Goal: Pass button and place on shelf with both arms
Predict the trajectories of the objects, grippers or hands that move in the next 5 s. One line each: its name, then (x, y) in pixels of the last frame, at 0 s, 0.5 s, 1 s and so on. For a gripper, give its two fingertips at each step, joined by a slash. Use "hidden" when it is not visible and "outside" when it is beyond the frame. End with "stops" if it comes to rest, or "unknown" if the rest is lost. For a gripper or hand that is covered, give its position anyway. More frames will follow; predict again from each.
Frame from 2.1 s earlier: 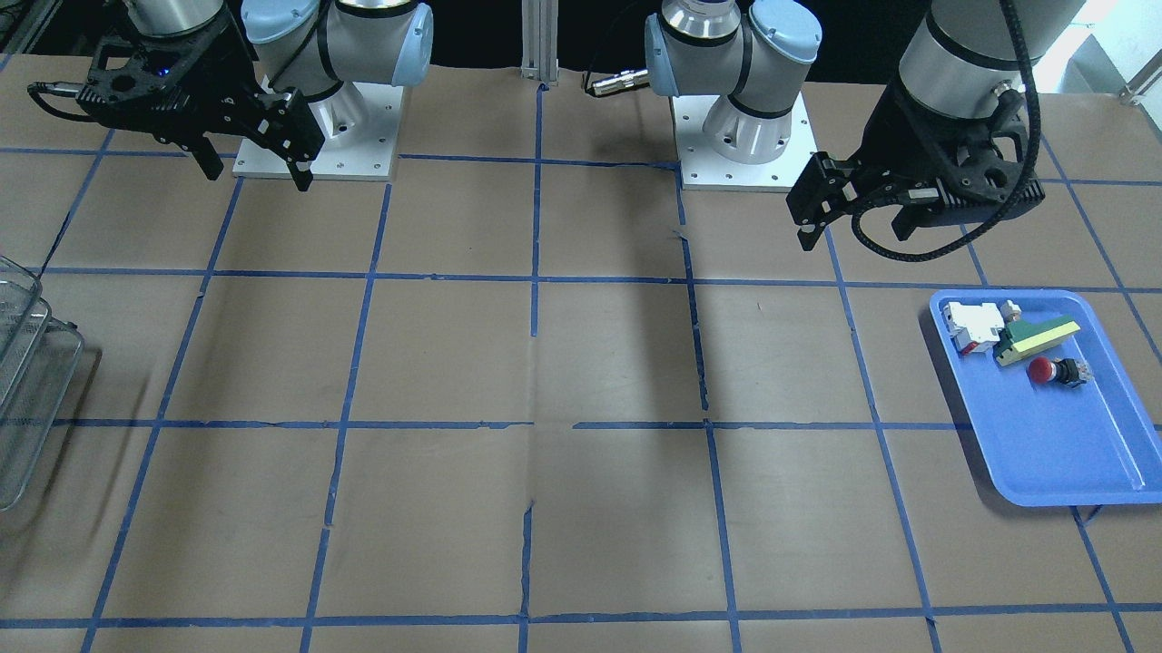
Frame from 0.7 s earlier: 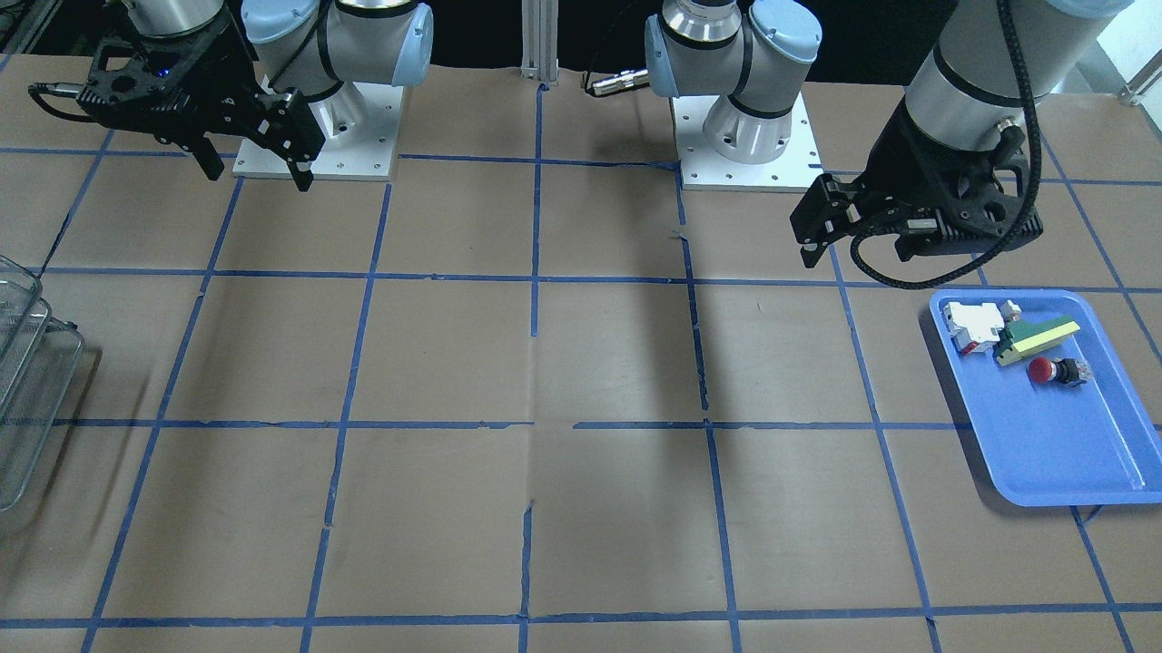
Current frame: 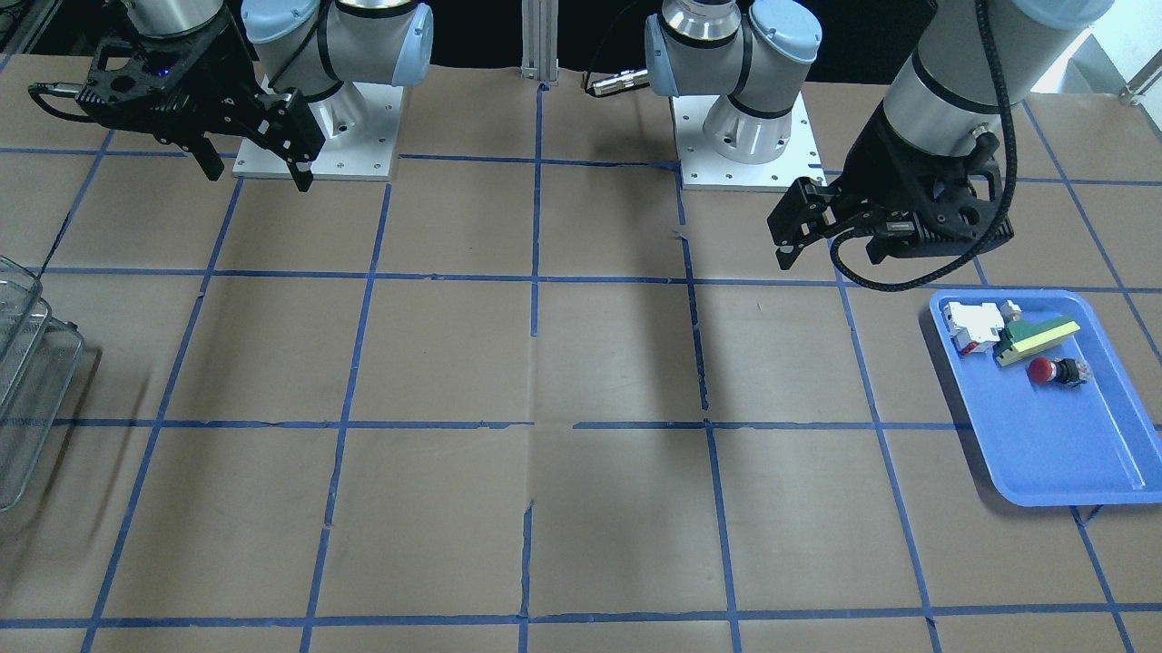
robot's left gripper: (866, 257)/(784, 263) (910, 259)/(827, 264) (1022, 290)/(939, 282) (1124, 339)/(1046, 312) outside/(1107, 341) outside/(1120, 357) (1151, 415)/(1104, 366) (1124, 403)/(1081, 352) (1115, 401)/(1074, 352) (1109, 402)/(1069, 354) (1103, 404)/(1066, 357)
robot's right gripper: (304, 188)/(222, 176) (304, 188)/(222, 176) (304, 188)/(222, 177) (304, 190)/(222, 178) (302, 205)/(220, 194) (302, 209)/(220, 198) (302, 210)/(220, 198) (302, 210)/(220, 198) (302, 209)/(221, 198) (309, 210)/(229, 198) (310, 211)/(231, 198)

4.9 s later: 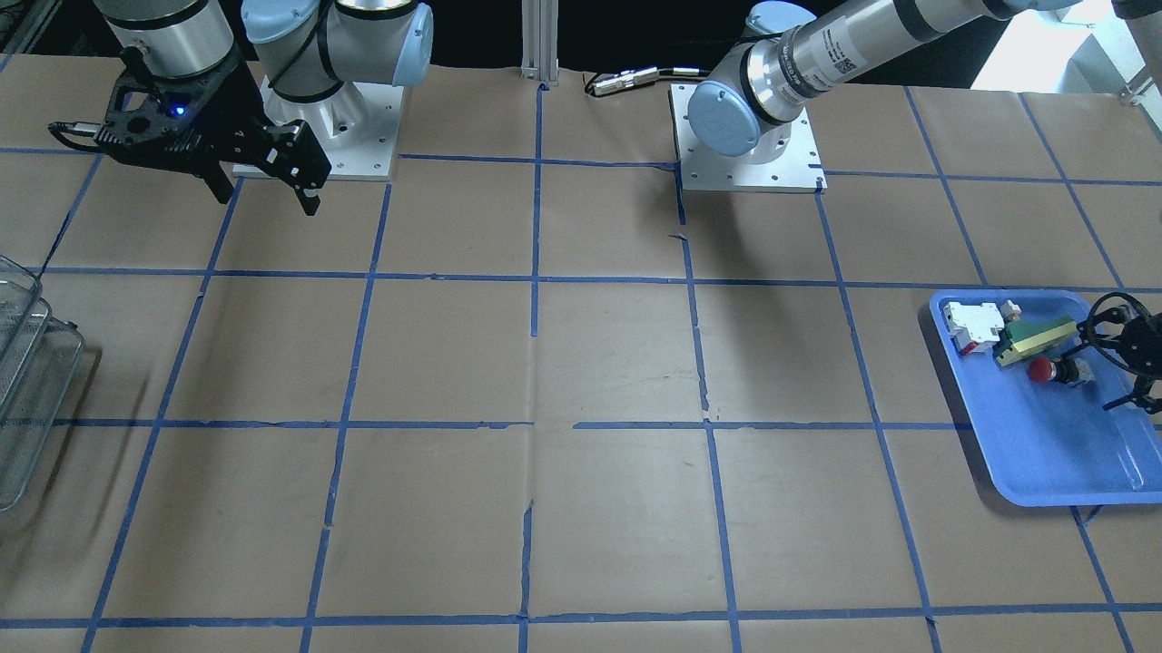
red push button: (1058, 372) (1062, 375) (1066, 379) (1069, 382) (1084, 363) (1018, 347) (931, 332) (845, 318) (766, 307) (690, 298) (627, 288)
robot's left gripper: (1105, 404)/(1066, 356) (1100, 404)/(1066, 360) (1093, 400)/(1070, 370) (1093, 397)/(1076, 374) (1110, 381)/(1092, 357) (1093, 349)/(1075, 322) (1019, 347)/(1001, 317) (893, 346)/(879, 313) (788, 321)/(776, 288) (721, 313)/(707, 281) (665, 317)/(649, 285)
robot's right gripper: (310, 210)/(231, 199) (314, 210)/(236, 198) (337, 210)/(267, 196) (369, 208)/(315, 189) (369, 198)/(334, 174) (372, 194)/(339, 170) (372, 197)/(346, 167) (386, 199)/(380, 157) (380, 225)/(392, 171) (395, 227)/(417, 169) (394, 252)/(422, 184)

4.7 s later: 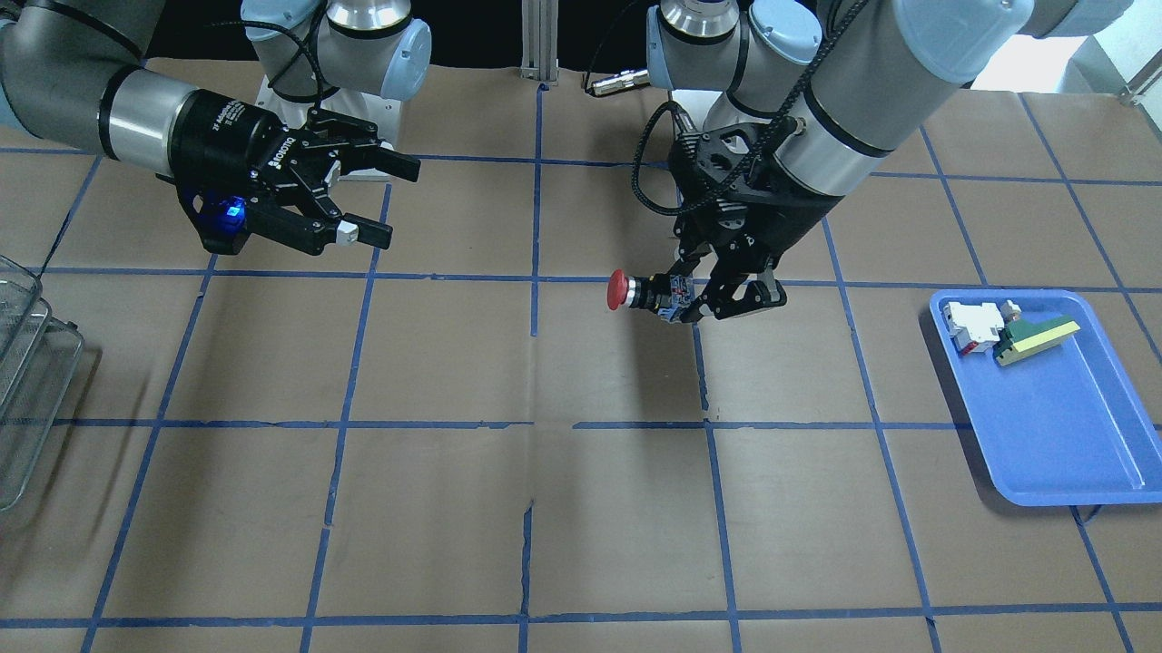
red push button: (652, 294) (603, 282) (554, 269) (526, 261) (522, 259) (519, 257) stops
robot's left gripper: (687, 317)/(672, 284) (639, 313)/(623, 280) (577, 296)/(564, 264) (563, 290)/(551, 259) (560, 289)/(548, 258) (558, 288)/(547, 256) stops
robot's right gripper: (393, 237)/(420, 175) (402, 256)/(427, 186) (437, 254)/(455, 185) (440, 275)/(457, 204) (439, 289)/(458, 215) (466, 288)/(480, 214) (469, 288)/(483, 214) (486, 281)/(497, 209) (492, 277)/(501, 210) (502, 268)/(507, 226) (503, 264)/(507, 231)

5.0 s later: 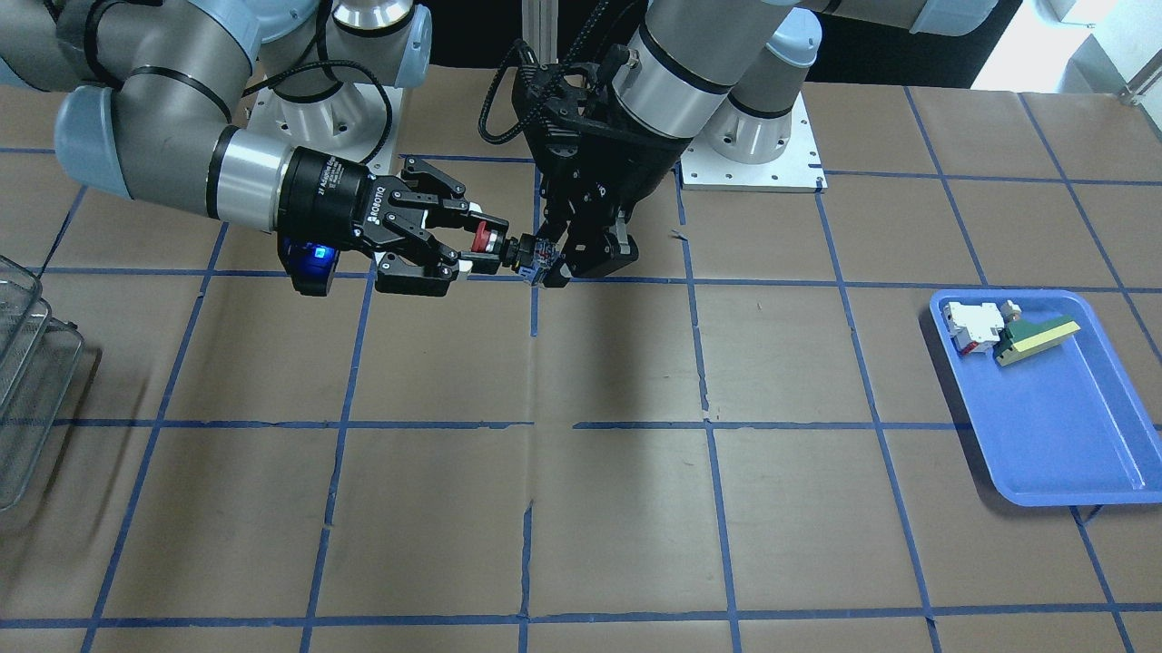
red push button: (516, 249) (509, 252) (503, 255) (482, 265) (406, 303) (322, 316) (205, 300) (96, 283) hidden hidden hidden
robot's left gripper: (552, 284)/(540, 252) (554, 284)/(540, 248) (568, 287)/(543, 224) (650, 311)/(608, 242) (803, 328)/(737, 266) (855, 306)/(769, 268) (863, 250)/(777, 240) (853, 247)/(772, 250) (846, 241)/(766, 245) (849, 245)/(768, 249) (853, 247)/(772, 252)
robot's right gripper: (503, 264)/(507, 231) (499, 266)/(503, 233) (497, 266)/(502, 236) (473, 282)/(479, 252) (389, 321)/(399, 291) (331, 330)/(330, 306) (207, 308)/(192, 288) (41, 278)/(13, 260) outside outside outside

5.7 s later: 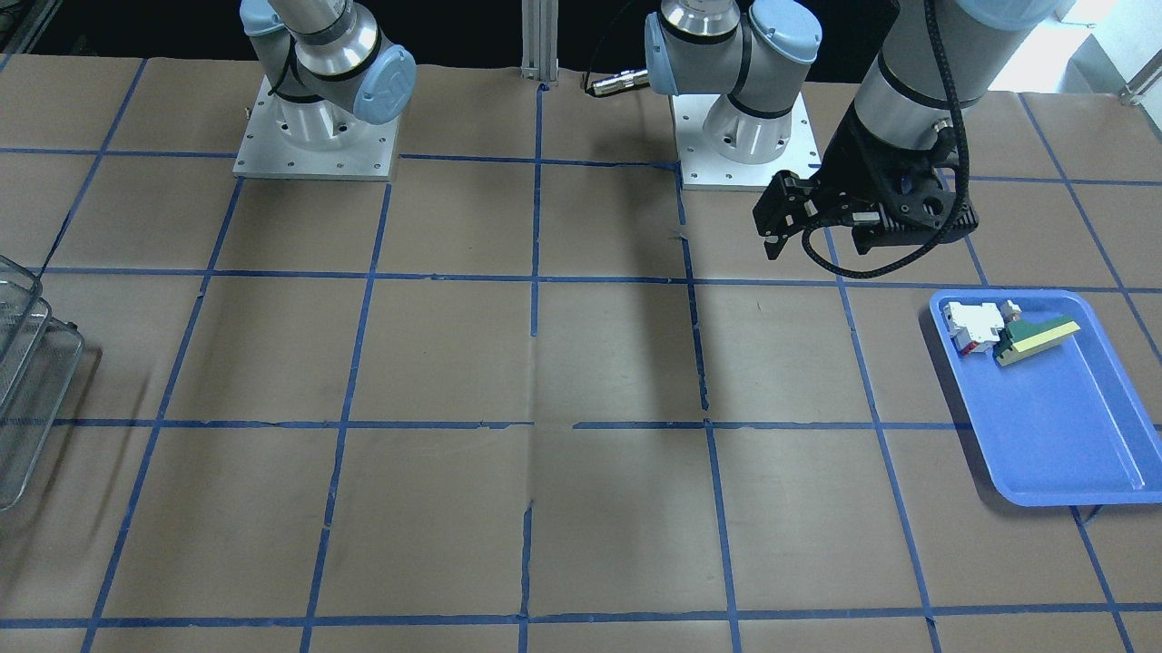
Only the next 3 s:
robot's right gripper: outside outside outside outside (160, 204)/(64, 185) (284, 181)/(196, 170) (318, 179)/(234, 174)

